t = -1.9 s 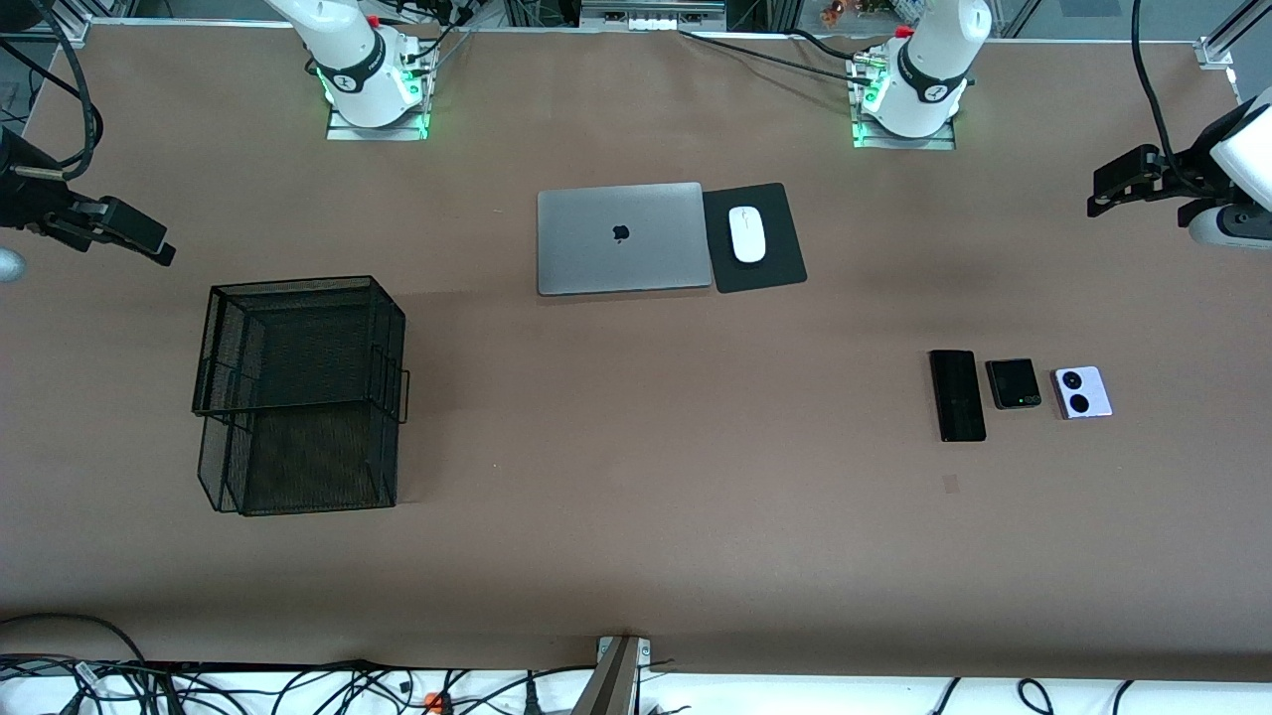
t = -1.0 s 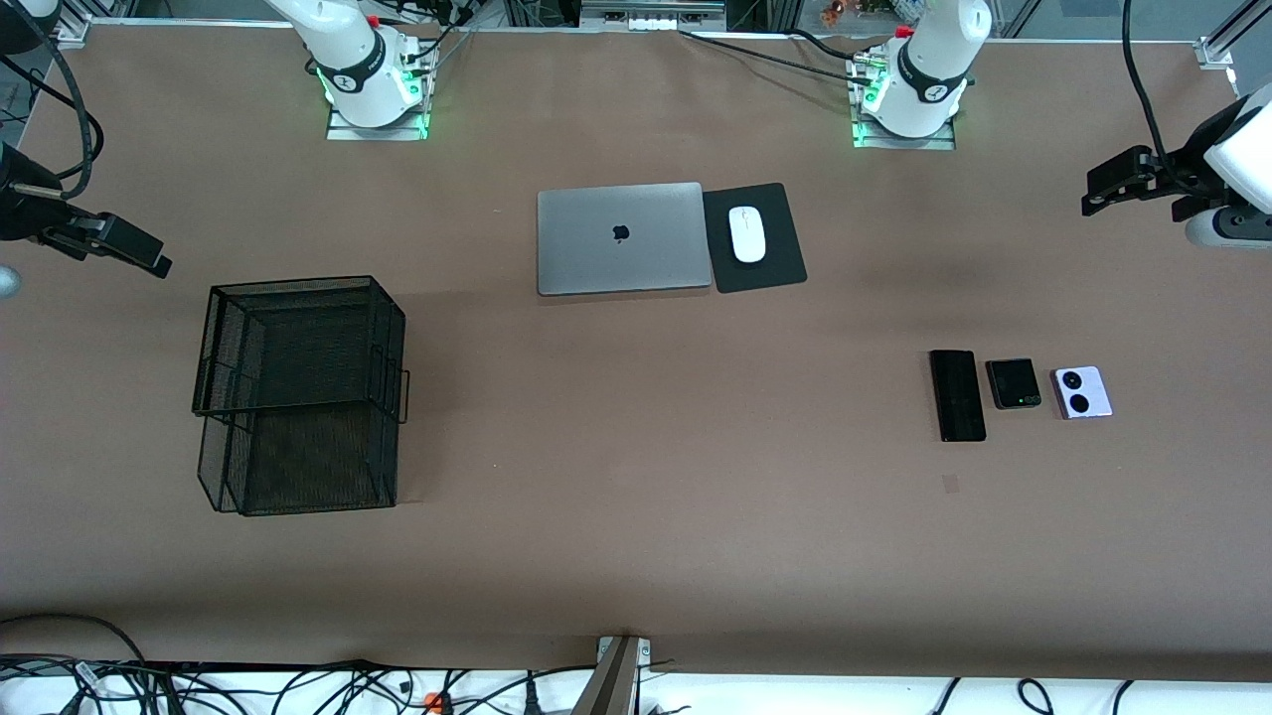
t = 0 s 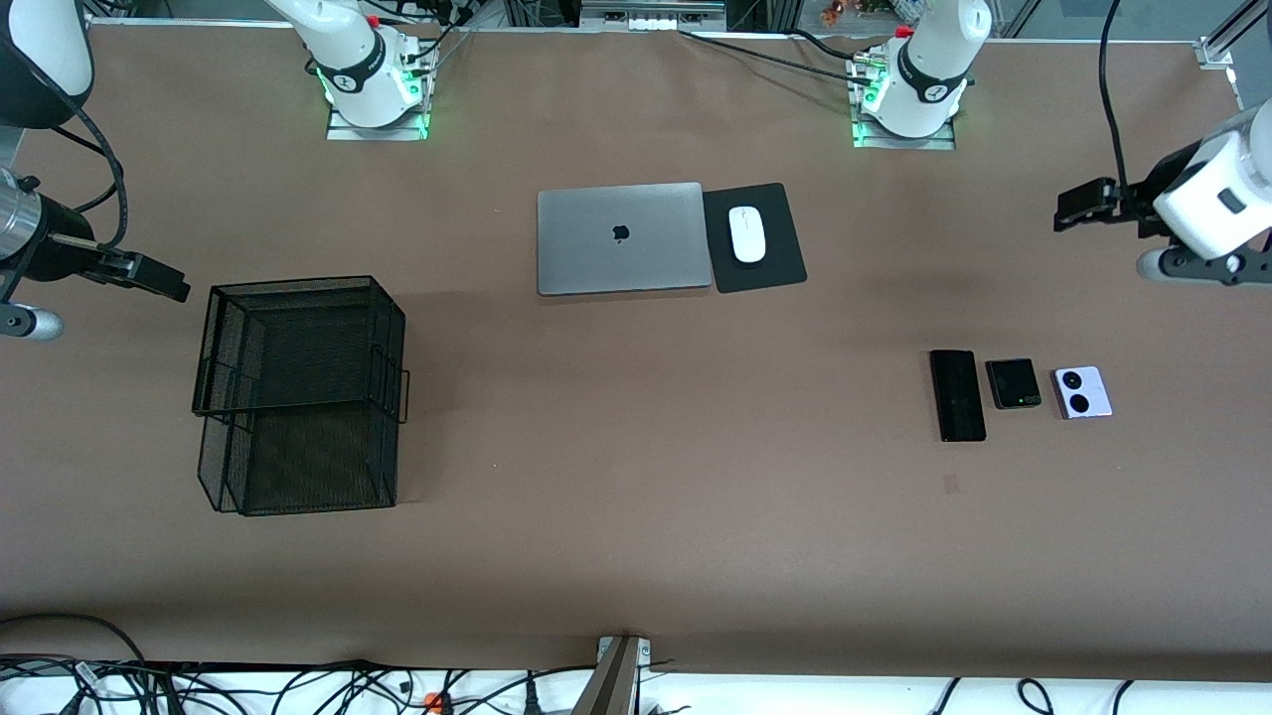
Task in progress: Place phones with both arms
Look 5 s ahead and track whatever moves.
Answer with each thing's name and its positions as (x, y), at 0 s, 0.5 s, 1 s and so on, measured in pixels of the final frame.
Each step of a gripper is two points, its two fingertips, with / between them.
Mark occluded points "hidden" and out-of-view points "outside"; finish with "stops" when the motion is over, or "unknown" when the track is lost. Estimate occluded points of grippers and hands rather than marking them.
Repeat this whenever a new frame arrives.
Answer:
long black phone: (958, 395) (958, 395) (958, 395) (958, 395) (958, 395) (958, 395) (958, 395) (957, 396) (952, 400) (922, 409) (824, 405)
robot's left gripper: (1057, 222)/(1135, 228) (1043, 269)/(1117, 277) (1006, 350)/(1068, 361) (965, 394)/(1021, 405) (951, 400)/(1003, 401) (936, 397)/(986, 393) (929, 398)/(977, 394) (933, 400)/(973, 395) (930, 403)/(969, 396) (909, 414)/(951, 407) (795, 406)/(839, 399)

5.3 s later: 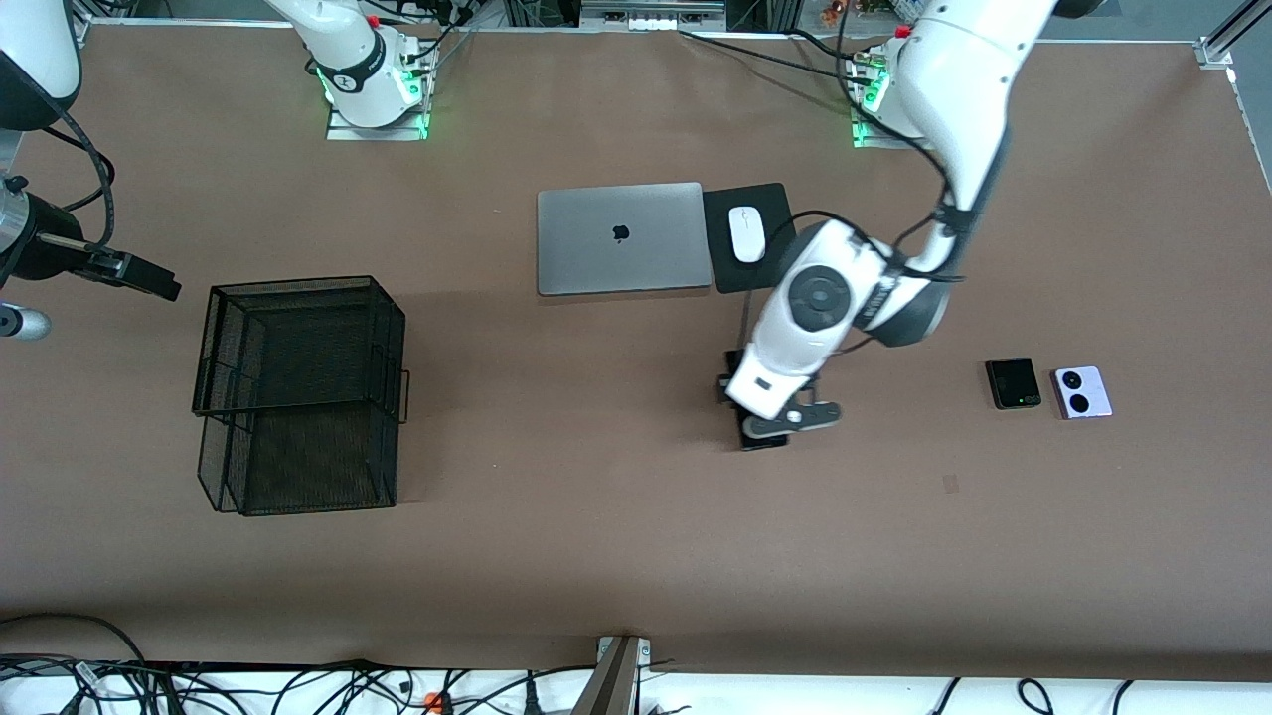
long black phone: (757, 399) (673, 392) (642, 399) stops
robot's left gripper: (733, 401)/(776, 393) (648, 391)/(691, 387) (618, 401)/(659, 395) (607, 401)/(658, 394) (658, 409)/(713, 398) (771, 385)/(831, 386) (904, 372)/(967, 386) (980, 389)/(1042, 399) (1005, 390)/(1063, 394) (997, 392)/(1049, 389) (994, 388)/(1046, 384)
robot's right gripper: (102, 274)/(173, 293) (102, 274)/(173, 293) (102, 274)/(173, 293) (102, 274)/(173, 293) (102, 274)/(173, 293) (106, 270)/(176, 288) (174, 284)/(245, 295) (365, 335)/(430, 332) (527, 348)/(584, 338) (542, 381)/(600, 369) (522, 386)/(583, 379)

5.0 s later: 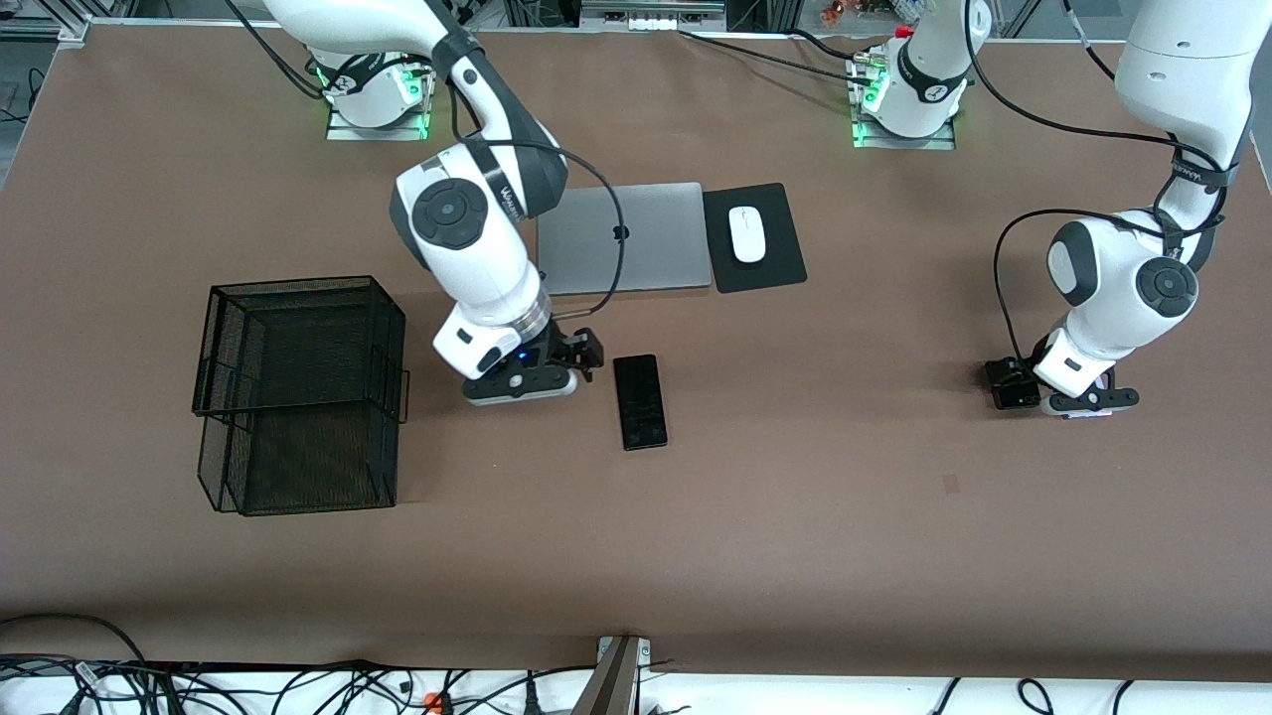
long black phone: (640, 401) (640, 401) (640, 401) (640, 401) (640, 401) (640, 401) (640, 401) (640, 401) (641, 402) (639, 405) (590, 424)
small black folded phone: (1014, 383) (1014, 383) (1014, 383) (1014, 385) (1014, 391) (1023, 395) (1014, 401) (1002, 405) (1000, 405) (998, 405) (979, 408)
robot's left gripper: (993, 388)/(1045, 384) (993, 387)/(1043, 383) (989, 390)/(1039, 384) (991, 393)/(1031, 386) (991, 397)/(1031, 389) (998, 403)/(1038, 394) (987, 410)/(1027, 400) (978, 414)/(1018, 403) (977, 414)/(1016, 403) stops
robot's right gripper: (525, 384)/(587, 377) (509, 394)/(570, 393) (571, 393)/(630, 387) (596, 398)/(652, 391) (599, 407)/(651, 402) (609, 412)/(662, 408) (614, 408)/(665, 403) (616, 406)/(667, 400) (613, 408)/(664, 401) (620, 409)/(661, 402) (586, 427)/(631, 424)

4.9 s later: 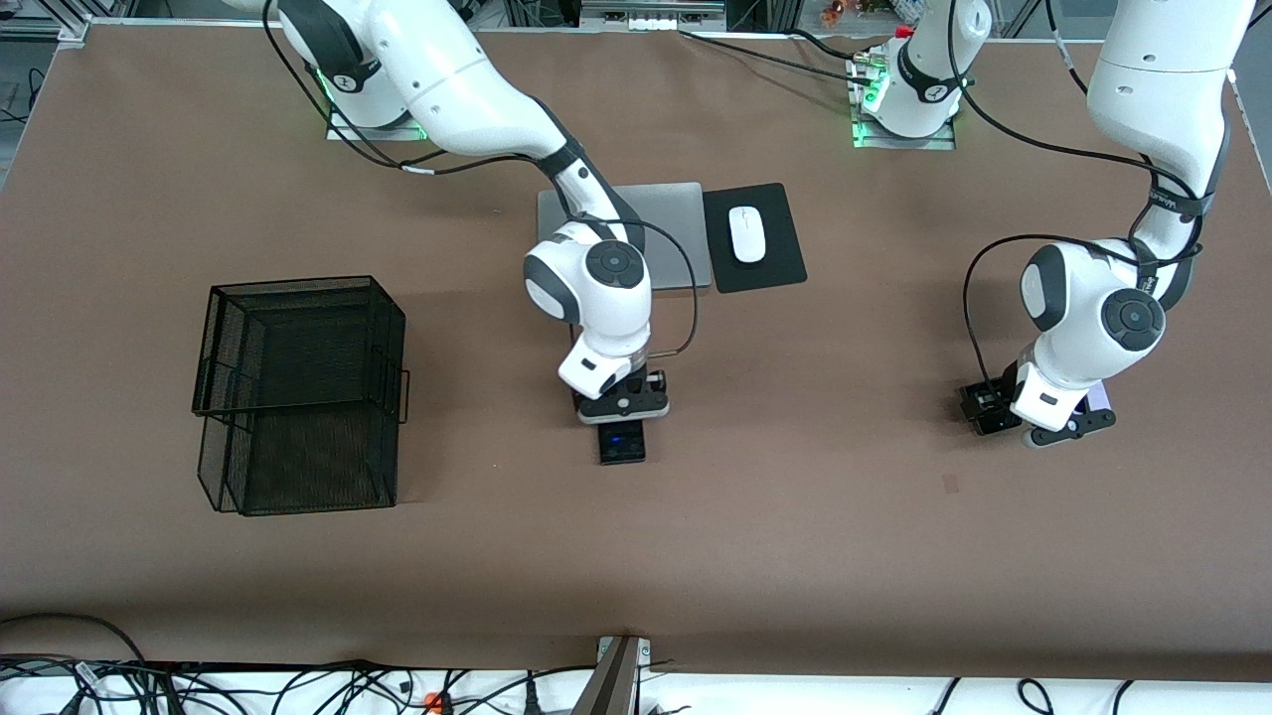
long black phone: (620, 415) (488, 453) (282, 410) (230, 358) (234, 332) (235, 335) (242, 344) stops
small black folded phone: (990, 407) (943, 409) (849, 409) (740, 398) (659, 392) (636, 393) stops
robot's left gripper: (968, 416)/(1007, 404) (921, 420)/(960, 407) (828, 419)/(868, 405) (722, 407)/(764, 397) (636, 394)/(678, 390) (609, 396)/(651, 395) (614, 398)/(666, 395) (694, 396)/(750, 393) (785, 402)/(842, 407) (899, 405)/(957, 420) (1005, 411)/(1064, 424)
robot's right gripper: (597, 420)/(640, 416) (466, 447)/(519, 456) (239, 409)/(300, 415) (201, 351)/(254, 356) (213, 326)/(262, 329) (212, 333)/(259, 337) (223, 342)/(268, 347) (213, 343)/(268, 350) (248, 358)/(312, 362) (451, 400)/(513, 405) (573, 416)/(629, 417)

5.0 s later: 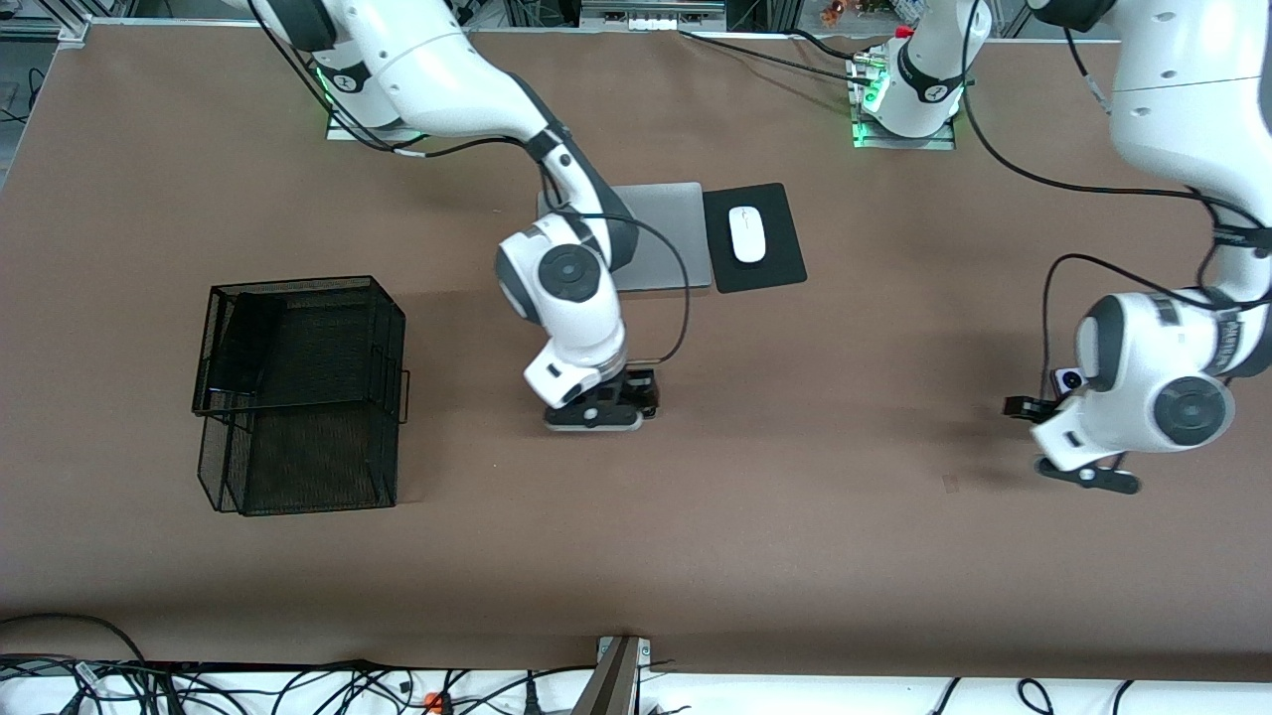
small black folded phone: (634, 393) (634, 393) (634, 393) (634, 393) (634, 393) (630, 395) (553, 390) (390, 369) (289, 351) (310, 345) (319, 348)
lilac folded phone: (1081, 391) (1081, 391) (1081, 391) (1081, 391) (1082, 392) (1083, 393) (1083, 393) (1083, 393) (1083, 395) (1075, 405) (1012, 412)
robot's left gripper: (1011, 412)/(1070, 424) (1069, 419)/(1124, 416) (1063, 406)/(1113, 398) (1062, 399)/(1111, 392) (1060, 397)/(1109, 389) (1057, 398)/(1105, 389) (1055, 398)/(1102, 388) (1057, 399)/(1097, 390) (1057, 400)/(1096, 391) (1062, 407)/(1102, 397) (992, 421)/(1034, 413)
robot's right gripper: (579, 415)/(635, 416) (603, 401)/(656, 398) (611, 398)/(662, 393) (610, 400)/(661, 394) (606, 403)/(657, 396) (611, 405)/(655, 399) (553, 417)/(600, 417) (373, 389)/(433, 398) (241, 345)/(298, 348) (286, 343)/(336, 345) (296, 349)/(345, 352)

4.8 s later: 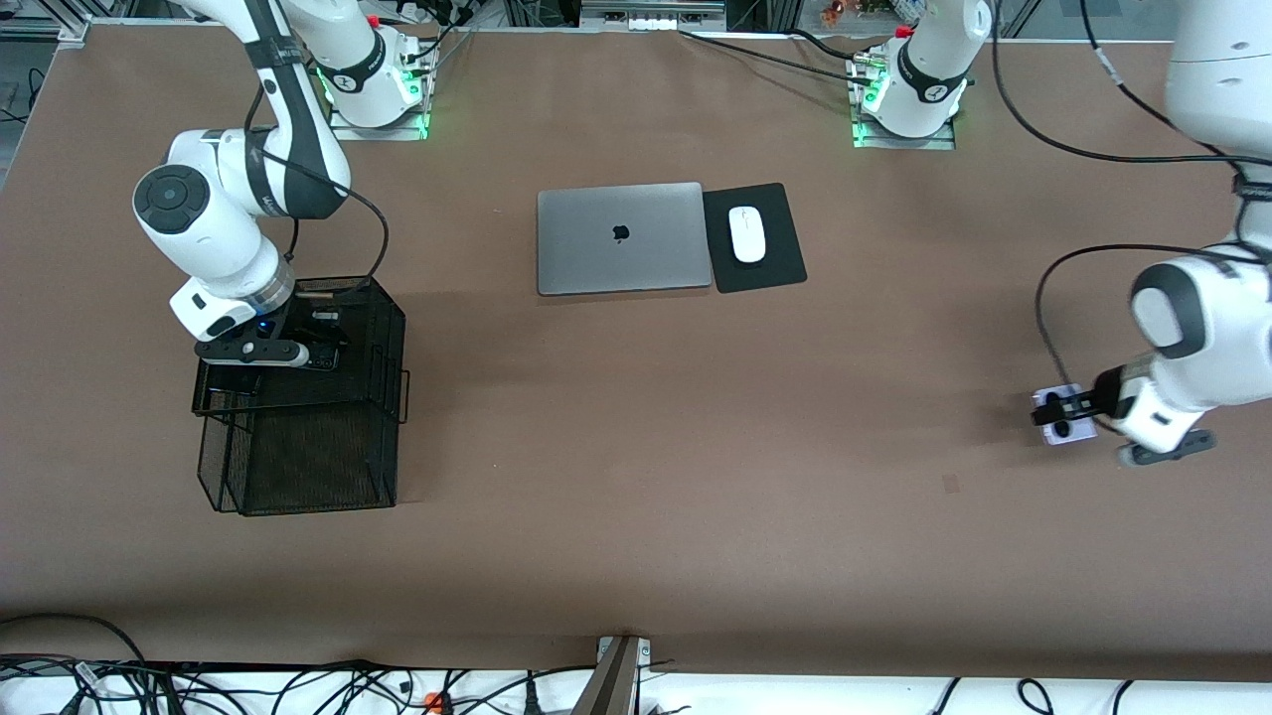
lilac folded phone: (1063, 413) (927, 411) (801, 389) hidden hidden hidden (652, 419) stops
robot's left gripper: (1037, 418)/(1078, 408) (898, 415)/(943, 408) (775, 390)/(820, 380) (682, 399)/(727, 393) (632, 410)/(677, 406) (627, 417)/(673, 412) (623, 417)/(674, 408) (688, 424)/(744, 412) (832, 400)/(897, 397) (1007, 380)/(1081, 380) (1097, 308)/(1182, 315)
robot's right gripper: (290, 346)/(339, 348) (293, 350)/(349, 354) (277, 354)/(339, 356) (270, 350)/(333, 352) (266, 350)/(329, 353) (268, 350)/(331, 353) (281, 350)/(340, 353) (300, 351)/(361, 352) (436, 359)/(502, 356) (565, 426)/(624, 421) (612, 424)/(666, 411)

